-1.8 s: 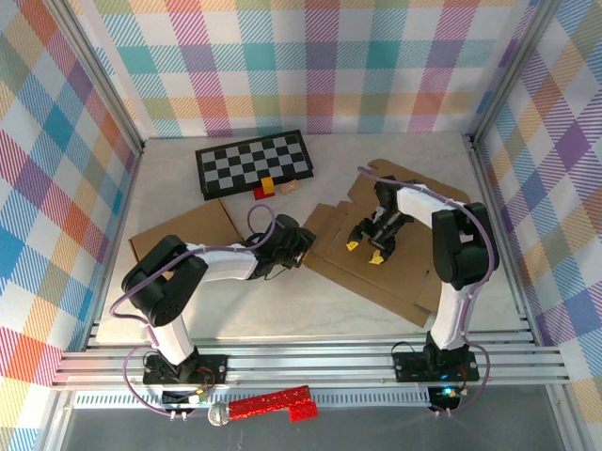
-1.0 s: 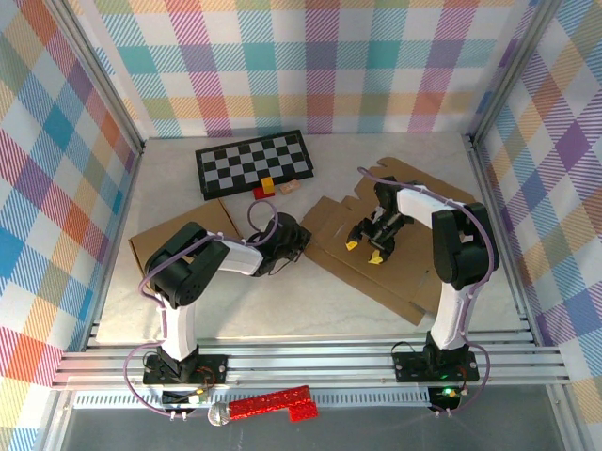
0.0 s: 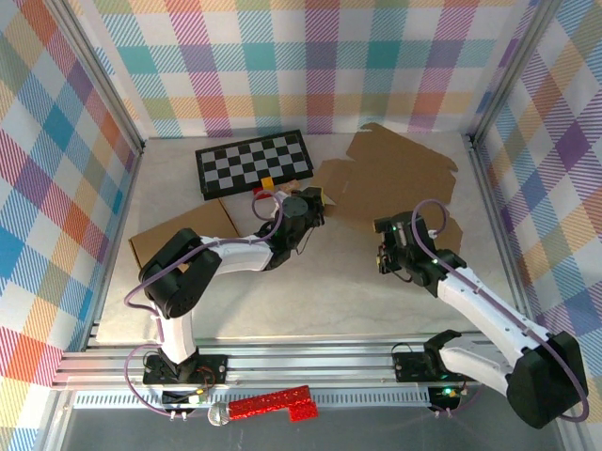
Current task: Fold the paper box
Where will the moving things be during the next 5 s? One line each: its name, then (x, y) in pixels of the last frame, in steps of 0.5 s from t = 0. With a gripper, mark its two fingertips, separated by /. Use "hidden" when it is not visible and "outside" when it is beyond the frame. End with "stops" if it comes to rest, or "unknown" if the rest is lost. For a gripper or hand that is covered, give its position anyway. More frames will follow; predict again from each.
brown cardboard box blank: (389, 188) (384, 181) (382, 173) (381, 165) (381, 156) (399, 159) (375, 217) (360, 228) stops
robot's left gripper: (321, 189)/(321, 189) (322, 187)/(322, 187) (323, 188)/(323, 188) (324, 187)/(324, 187) (316, 195)/(314, 178) (244, 183)/(256, 169) (245, 197)/(258, 185) (285, 204)/(296, 193) (297, 206)/(306, 193) (303, 207)/(307, 200) (252, 217)/(257, 208)
robot's right gripper: (377, 227)/(379, 253) (390, 221)/(389, 232) (395, 208)/(394, 221) (400, 194)/(400, 194) (404, 158)/(404, 158) (420, 115)/(420, 116) (364, 162)/(364, 162) (346, 174)/(346, 174) (346, 177)/(346, 177) (347, 180)/(347, 180) (361, 180)/(361, 180)

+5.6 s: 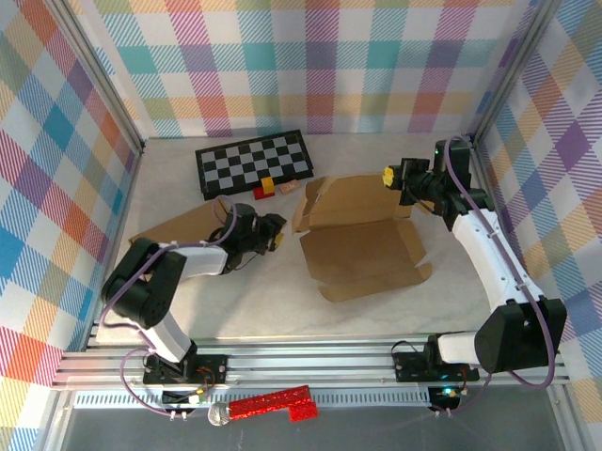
brown cardboard box blank: (362, 233) (362, 231) (364, 233) (372, 248) (368, 250) (364, 243) (363, 236) (360, 235) (359, 236) (357, 234) (353, 236)
robot's left gripper: (283, 234)/(286, 224) (304, 228)/(306, 219) (306, 237)/(312, 228) (281, 261)/(294, 251) (249, 272)/(263, 263) (259, 264)/(273, 259) (271, 253)/(287, 251) (271, 254)/(287, 254) (274, 265)/(291, 267) (286, 258)/(302, 262) (284, 253)/(302, 257)
robot's right gripper: (385, 173)/(385, 173) (390, 168)/(390, 168) (388, 170)/(388, 170) (370, 182)/(370, 182) (340, 192)/(340, 192) (336, 204)/(336, 204) (335, 191)/(335, 191) (338, 197)/(338, 197) (337, 197)/(337, 197) stops

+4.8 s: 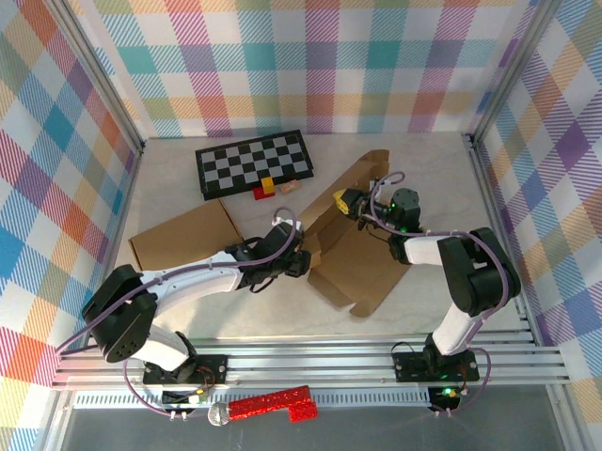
brown cardboard box blank: (354, 233) (352, 240) (350, 243) (346, 254) (325, 246) (329, 246) (330, 230) (328, 196) (320, 171) (320, 173) (319, 188)
robot's left gripper: (287, 254)/(304, 259) (284, 250)/(302, 253) (288, 245)/(301, 247) (280, 237)/(281, 237) (266, 215)/(267, 215) (269, 216)/(270, 216) (271, 204)/(272, 204) (260, 192)/(261, 191) (274, 180)/(275, 179) (275, 182)/(275, 181) (274, 190)/(274, 190)
robot's right gripper: (334, 196)/(334, 196) (332, 203)/(332, 203) (330, 204)/(330, 204) (325, 201)/(329, 217) (384, 177)/(390, 192) (380, 191)/(387, 206) (394, 209)/(403, 222) (414, 133)/(424, 142) (389, 88)/(391, 96) (364, 99)/(367, 103) (354, 114)/(359, 115)

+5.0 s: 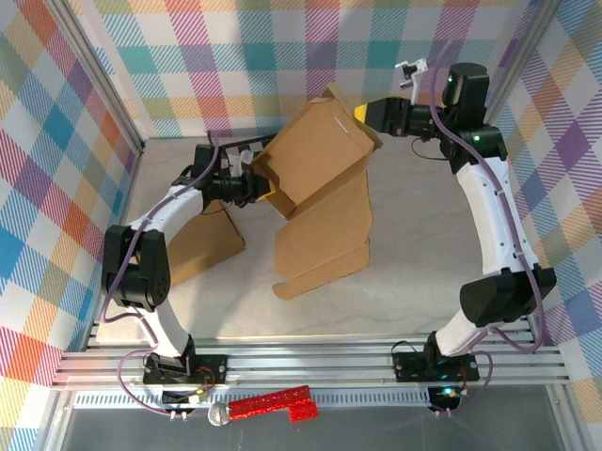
brown cardboard box blank: (319, 188) (322, 200) (323, 208) (325, 214) (332, 222) (336, 236) (337, 246) (337, 256) (336, 263) stops
robot's left gripper: (274, 190)/(274, 190) (272, 196)/(272, 196) (271, 197)/(271, 196) (269, 201)/(269, 201) (270, 207)/(271, 207) (272, 217)/(272, 216) (274, 231)/(275, 231) (277, 231)/(278, 231) (276, 230)/(279, 230) (278, 228)/(279, 228) (272, 228)/(284, 229)
robot's right gripper: (354, 114)/(360, 115) (343, 132)/(354, 129) (342, 145)/(354, 140) (337, 157)/(352, 150) (360, 156)/(361, 156) (370, 176)/(371, 176) (374, 206)/(374, 206) (377, 219)/(382, 218) (378, 219)/(378, 219) (378, 224)/(379, 224) (379, 227)/(379, 227)

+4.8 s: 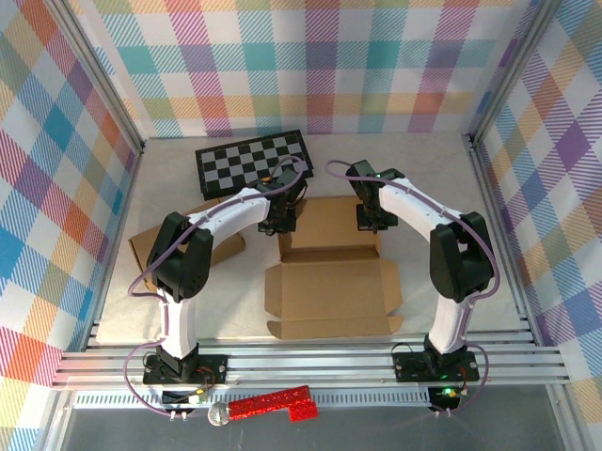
brown cardboard box blank: (332, 267) (338, 268) (335, 260) (340, 239) (344, 221) (349, 219) (345, 223) (346, 225) (351, 223) (355, 223) (357, 223)
robot's left gripper: (277, 227)/(279, 228) (272, 228)/(291, 229) (289, 209)/(310, 207) (274, 185)/(295, 181) (245, 252)/(260, 247) (269, 250)/(279, 244) (295, 229)/(303, 223) (299, 220)/(307, 215) (305, 208)/(313, 203) (310, 209)/(319, 205) (307, 209)/(319, 204)
robot's right gripper: (378, 226)/(378, 226) (382, 229)/(382, 229) (384, 228)/(384, 228) (399, 233)/(399, 234) (401, 250)/(401, 250) (395, 260)/(395, 261) (368, 269)/(369, 273) (366, 232)/(375, 250) (327, 185)/(347, 192) (314, 199)/(331, 200) (331, 195)/(332, 195)

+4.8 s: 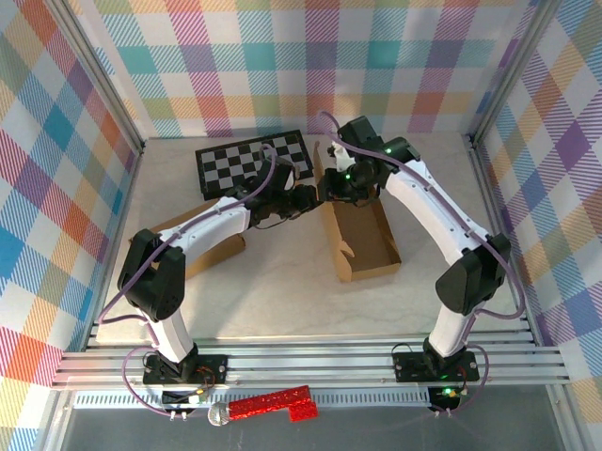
brown cardboard box blank: (357, 223) (358, 223) (360, 235) (359, 235) (358, 235) (351, 234) (337, 232) (330, 229) (328, 225) (329, 222) (325, 216)
robot's left gripper: (311, 207)/(321, 202) (294, 208)/(309, 203) (271, 230)/(287, 230) (291, 231)/(310, 243) (304, 219)/(315, 227) (307, 224)/(307, 224) (274, 211)/(274, 211) (268, 211)/(268, 211) (268, 205)/(268, 205) (270, 201)/(270, 201) (271, 197)/(272, 197)
robot's right gripper: (321, 198)/(329, 198) (341, 190)/(342, 190) (360, 179)/(360, 180) (364, 187)/(364, 187) (365, 190)/(365, 190) (358, 177)/(368, 190) (386, 165)/(414, 163) (388, 207)/(412, 196) (382, 192)/(399, 181) (386, 192)/(394, 187) (383, 190)/(384, 190)

